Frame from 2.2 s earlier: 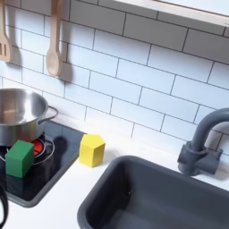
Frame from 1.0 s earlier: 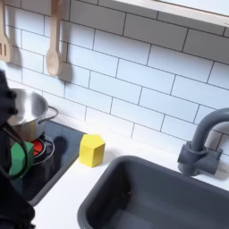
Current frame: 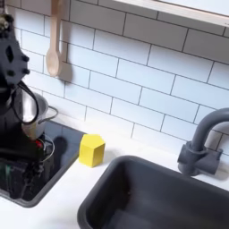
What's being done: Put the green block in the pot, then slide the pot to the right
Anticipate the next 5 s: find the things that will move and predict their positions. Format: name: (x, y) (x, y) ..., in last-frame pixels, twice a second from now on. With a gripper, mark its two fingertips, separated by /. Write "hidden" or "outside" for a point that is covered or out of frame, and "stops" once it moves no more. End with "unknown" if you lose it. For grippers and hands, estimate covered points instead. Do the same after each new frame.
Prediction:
black robot gripper: (15, 198)/(0, 185) (18, 181)/(0, 169) (21, 166)/(0, 156) (26, 157)/(0, 148) (30, 154)/(0, 144) (31, 155)/(0, 145) (31, 157)/(0, 148) (31, 163)/(0, 153) (31, 170)/(0, 159) (32, 174)/(0, 163) (33, 175)/(0, 164)

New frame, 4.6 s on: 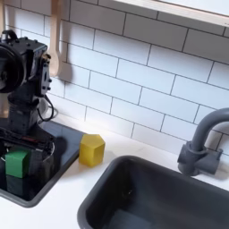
green block: (20, 159) (20, 159) (20, 159) (20, 159) (20, 159) (20, 159) (23, 161) (21, 157) (20, 143) (19, 125) (18, 107)
black robot gripper: (32, 175)/(0, 164) (33, 175)/(0, 164) (31, 180)/(0, 169) (32, 179)/(0, 169) (32, 179)/(0, 169) (33, 178)/(1, 168) (33, 178)/(7, 171) (32, 174)/(5, 167) (31, 158)/(5, 152) (30, 139)/(4, 133) (29, 120)/(3, 115)

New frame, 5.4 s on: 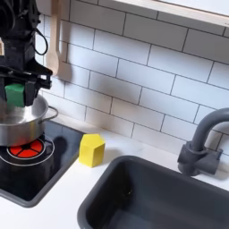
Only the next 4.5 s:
green block: (17, 93) (9, 94) (8, 105) (9, 117) (9, 117) (9, 117) (9, 118) (10, 126) (14, 132) (18, 139)
steel pot: (16, 117) (16, 117) (16, 117) (16, 117) (16, 117) (16, 117) (16, 117) (20, 124) (24, 131) (29, 140)
black robot gripper: (29, 105)/(3, 100) (21, 106)/(0, 100) (20, 109)/(0, 102) (23, 106)/(0, 97) (23, 109)/(0, 100) (21, 117)/(0, 107) (20, 125)/(0, 115) (23, 133)/(0, 123) (26, 140)/(0, 129) (31, 149)/(0, 137)

